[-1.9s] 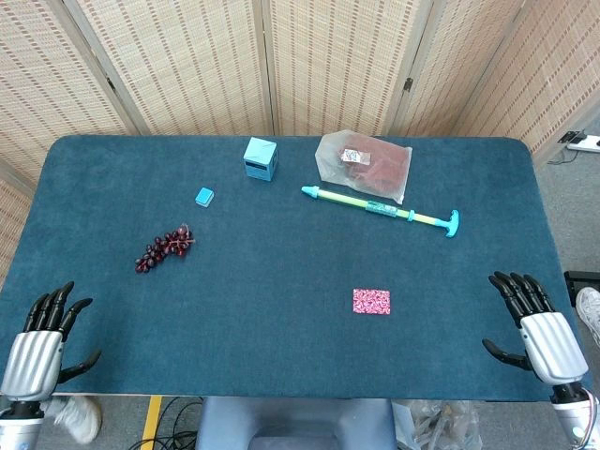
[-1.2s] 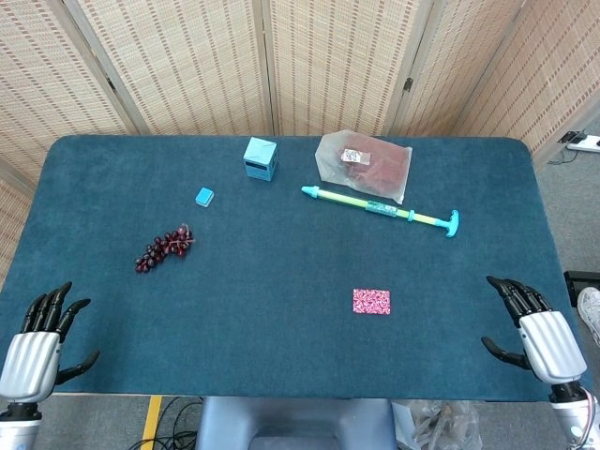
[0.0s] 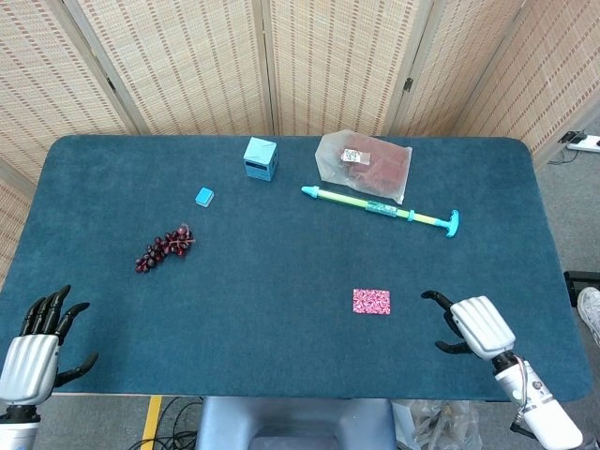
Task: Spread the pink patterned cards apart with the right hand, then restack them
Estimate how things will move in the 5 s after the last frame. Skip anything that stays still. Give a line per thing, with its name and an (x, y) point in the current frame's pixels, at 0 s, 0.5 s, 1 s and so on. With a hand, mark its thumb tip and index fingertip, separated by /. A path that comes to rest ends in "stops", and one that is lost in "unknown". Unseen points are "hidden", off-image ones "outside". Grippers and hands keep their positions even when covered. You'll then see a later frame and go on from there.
pink patterned card: (371, 301) (371, 301) (371, 301) (371, 301) (371, 301) (371, 303) (373, 315) (374, 321) (374, 324) (373, 331) (373, 335)
right robot hand: (435, 343)/(421, 295) (411, 340)/(393, 304) (401, 339)/(381, 298) (393, 336)/(374, 297) (391, 333)/(372, 297) (390, 337)/(370, 303) (394, 347)/(372, 315) (397, 353)/(376, 322) (397, 353)/(377, 322) (396, 357)/(375, 326) (396, 352)/(375, 320)

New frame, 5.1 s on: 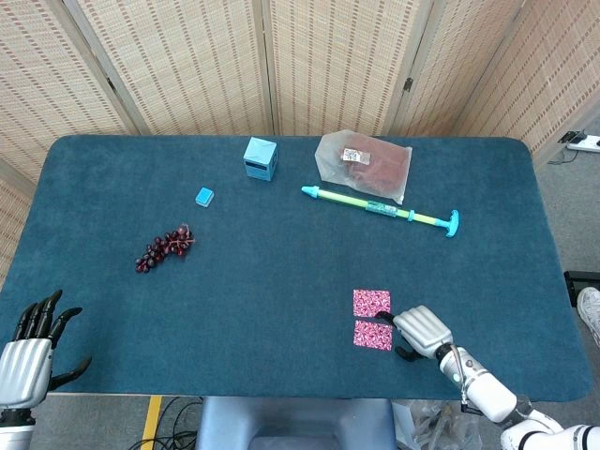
pink patterned card: (371, 305) (371, 305) (393, 307) (407, 308) (410, 308) (411, 308) (412, 308) (412, 308) (412, 308) (412, 308) hidden
right robot hand: (396, 349)/(375, 317) (388, 338)/(369, 308) (407, 341)/(389, 309) (415, 343)/(398, 312) (415, 342)/(398, 312) (414, 344)/(397, 310) (401, 340)/(384, 301) (388, 323)/(375, 289) (381, 317)/(370, 286) stops

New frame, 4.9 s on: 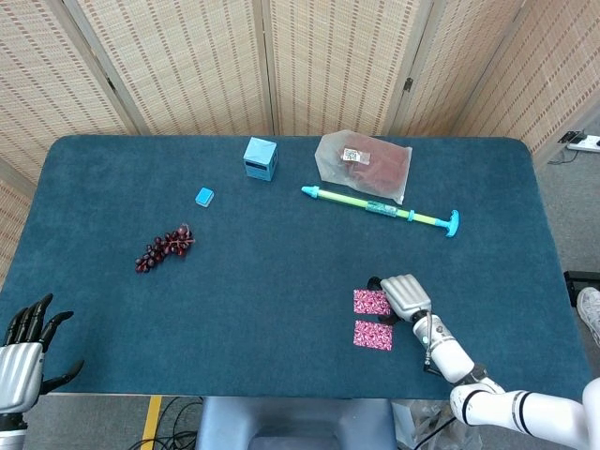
pink patterned card: (371, 302) (371, 302) (370, 307) (370, 321) (372, 333) stops
right robot hand: (379, 317)/(368, 288) (378, 316)/(368, 288) (377, 320)/(367, 293) (377, 334)/(367, 307) (379, 346)/(370, 319) (379, 350)/(370, 321) (379, 349)/(370, 319) (393, 342)/(385, 310) (418, 330)/(412, 298) (418, 325)/(412, 294) (414, 323)/(410, 295)

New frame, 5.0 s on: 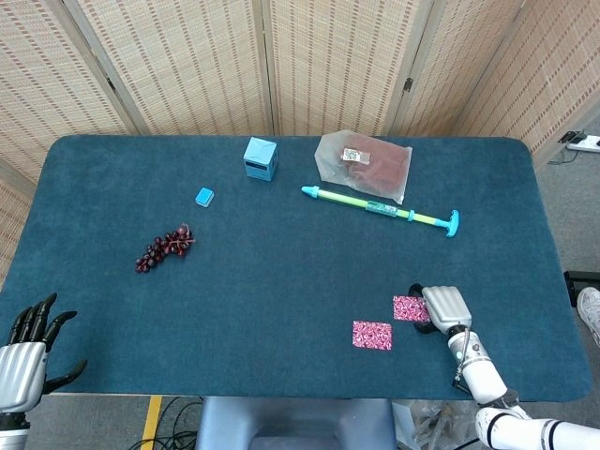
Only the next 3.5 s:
pink patterned card: (412, 308) (411, 307) (408, 307) (384, 323) (372, 332) (373, 336) stops
right robot hand: (414, 323)/(410, 295) (412, 322)/(409, 294) (409, 321)/(405, 294) (388, 337)/(382, 309) (379, 347)/(370, 318) (379, 349)/(371, 319) (385, 343)/(377, 311) (389, 338)/(381, 307)

